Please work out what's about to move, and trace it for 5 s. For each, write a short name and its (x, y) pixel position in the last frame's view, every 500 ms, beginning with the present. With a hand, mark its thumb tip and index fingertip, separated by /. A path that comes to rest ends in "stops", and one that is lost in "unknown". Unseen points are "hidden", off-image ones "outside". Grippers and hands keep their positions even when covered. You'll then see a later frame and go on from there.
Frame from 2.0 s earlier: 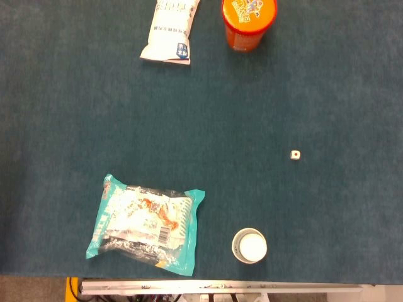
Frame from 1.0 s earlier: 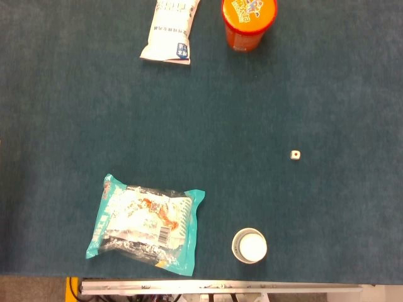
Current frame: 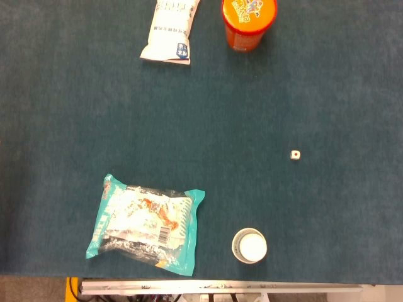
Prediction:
right robot hand: outside outside outside outside outside outside (356, 116)/(330, 89) (317, 125)/(292, 113) (300, 139)/(280, 134) (301, 152)/(283, 149) (303, 156)/(286, 153)

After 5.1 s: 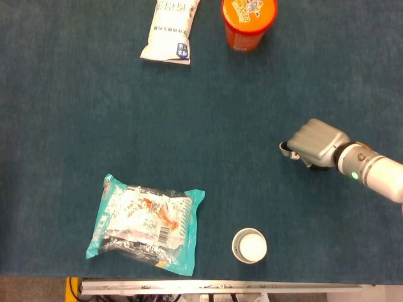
small white die: (295, 155) (297, 155) (305, 155) (309, 155) (309, 155) (309, 155) (308, 157) (306, 160) (303, 164) (299, 167) (295, 172)
right robot hand: (303, 157)/(286, 154) (306, 157)/(291, 155) (316, 157)/(301, 155) (326, 155)/(311, 153) (328, 149)/(315, 148) (326, 149)/(313, 148) (325, 152)/(313, 152) (324, 155)/(311, 155) (322, 160)/(309, 160) (319, 166)/(305, 166) (315, 171)/(301, 171)

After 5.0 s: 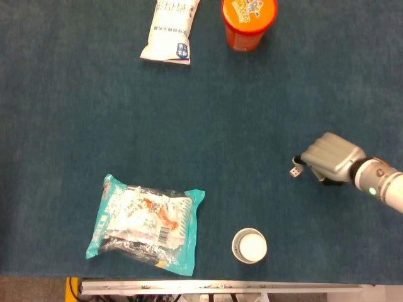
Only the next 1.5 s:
right robot hand: (315, 171)/(301, 171) (331, 152)/(312, 147) (375, 121)/(357, 103) outside

